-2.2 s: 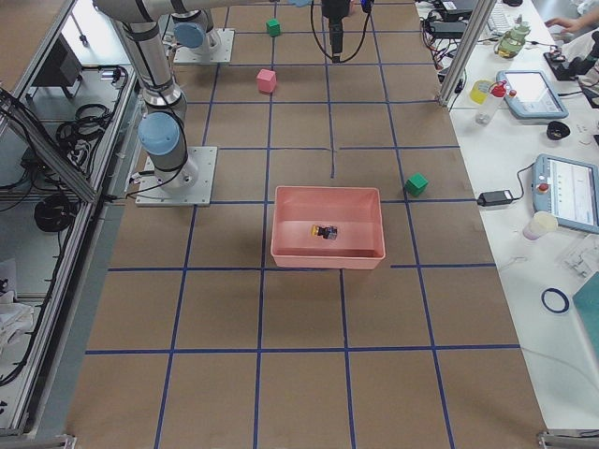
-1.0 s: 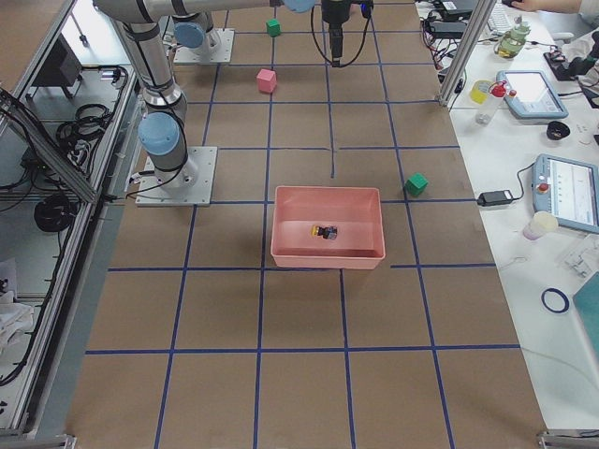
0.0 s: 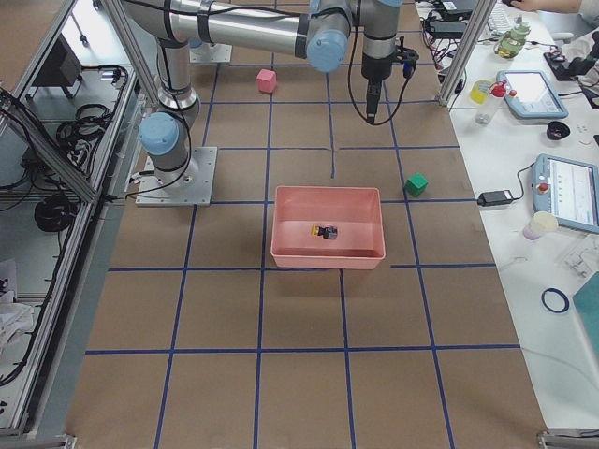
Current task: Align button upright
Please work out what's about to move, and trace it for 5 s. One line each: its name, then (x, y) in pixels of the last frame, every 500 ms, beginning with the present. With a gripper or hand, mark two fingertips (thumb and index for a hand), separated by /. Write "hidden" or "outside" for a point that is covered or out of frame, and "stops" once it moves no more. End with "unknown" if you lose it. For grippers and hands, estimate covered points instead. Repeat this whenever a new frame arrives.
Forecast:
robot's right gripper: (371, 99)/(369, 117) (368, 158)/(366, 179) (350, 201)/(348, 224) (339, 210)/(336, 233) (335, 212)/(332, 235) (331, 212)/(329, 235) (329, 214)/(326, 237) (329, 214)/(326, 237) (329, 215)/(327, 237) (328, 219)/(327, 234) (328, 221)/(327, 233)

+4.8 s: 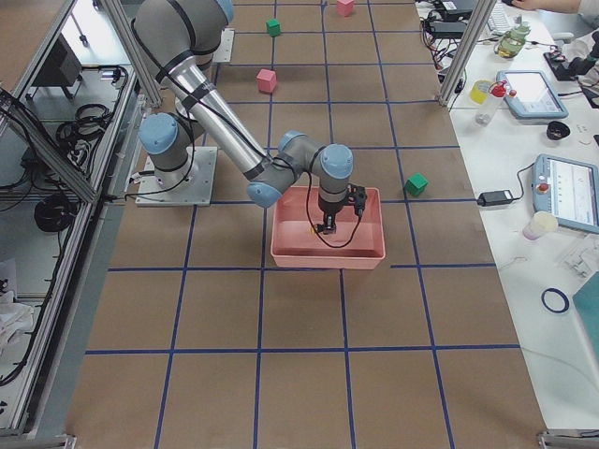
person's hand: (511, 4)/(503, 1) (524, 13)/(520, 13) (537, 22)/(537, 25) (550, 32)/(554, 37) stops
robot's right gripper: (328, 220)/(327, 233) (328, 223)/(327, 230) (328, 226)/(328, 227) (329, 226)/(329, 226) (329, 222)/(328, 230) (330, 216)/(329, 233) (332, 212)/(331, 229) (332, 212)/(331, 229) (334, 212)/(333, 230) (338, 213)/(337, 231) (341, 205)/(340, 224)

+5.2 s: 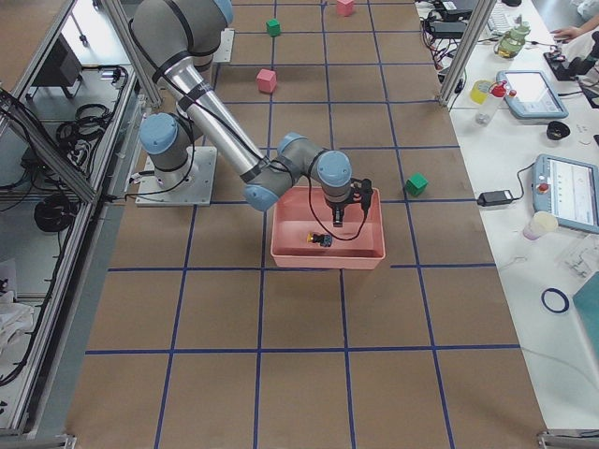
robot's right gripper: (340, 203)/(339, 223) (337, 203)/(336, 224) (336, 203)/(334, 225) (335, 215)/(334, 236) (333, 222)/(331, 242) (335, 227)/(333, 246) (334, 230)/(334, 248) (332, 232)/(332, 250) stops

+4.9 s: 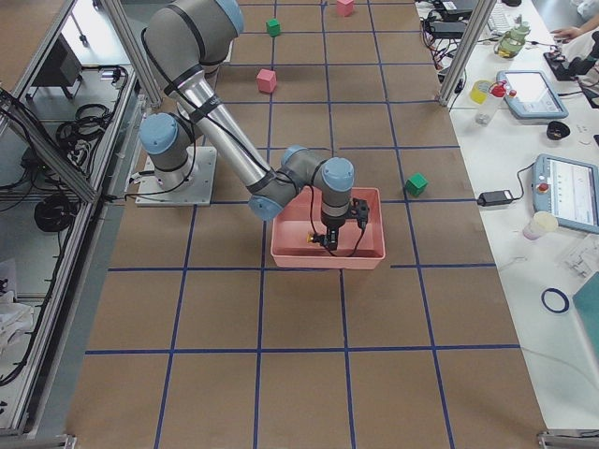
black push button with yellow cap: (320, 239) (321, 239) (322, 238) (324, 237) (336, 198) (349, 158) (351, 126) (344, 101) (340, 91) stops
robot's right gripper: (331, 233)/(331, 250) (330, 237)/(330, 248) (331, 237)/(331, 247) (335, 229)/(335, 239) (345, 203)/(346, 213) (361, 160)/(365, 169) (363, 122)/(366, 131) (355, 95)/(356, 103) (347, 82)/(348, 90) (345, 84)/(346, 90) (345, 88)/(346, 94)

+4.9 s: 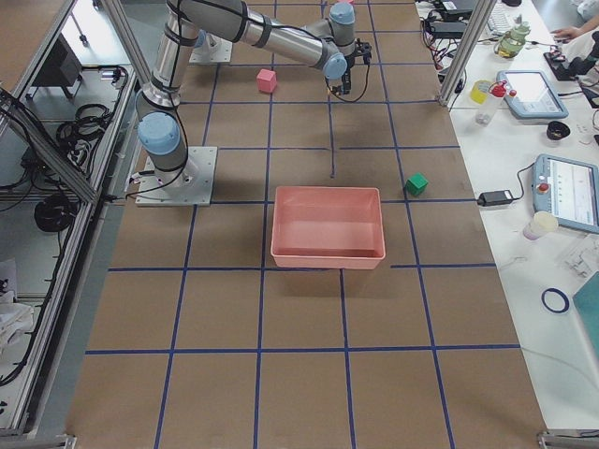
robot's left gripper: outside outside outside outside outside outside outside/(316, 1) (312, 12)/(316, 25) (312, 34)/(315, 46) (309, 54)/(311, 66) (307, 72)/(310, 85)
robot's right gripper: (345, 87)/(346, 94) (343, 88)/(344, 95) (340, 91)/(340, 98) (338, 93)/(339, 100) (336, 94)/(336, 101) (336, 79)/(338, 94) (348, 70)/(351, 87) (340, 64)/(342, 81) (331, 55)/(333, 73) (330, 59)/(331, 77) (329, 60)/(330, 78)

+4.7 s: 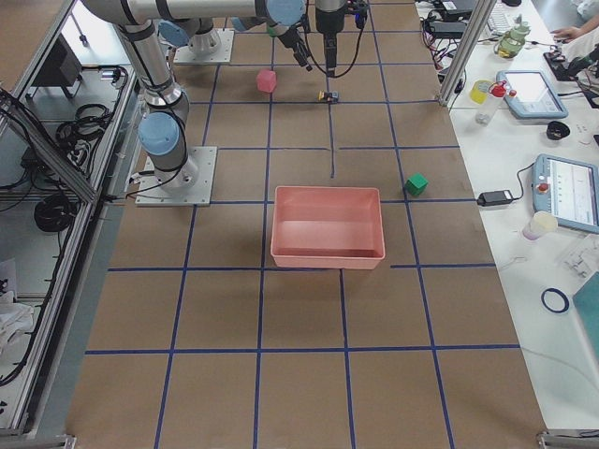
black push button with yellow cap: (328, 96) (328, 96) (328, 96) (329, 96) (329, 96) (329, 96) (331, 94) (338, 86) (345, 78) (343, 77) (340, 78)
robot's left gripper: (308, 60)/(310, 73) (309, 76)/(311, 89) (316, 90)/(318, 103) (320, 90)/(320, 104) (320, 90)/(320, 104) (321, 89)/(321, 102) (323, 92)/(323, 99) (331, 84)/(332, 91) (337, 73)/(338, 80) (337, 65)/(339, 72) (330, 68)/(335, 73)

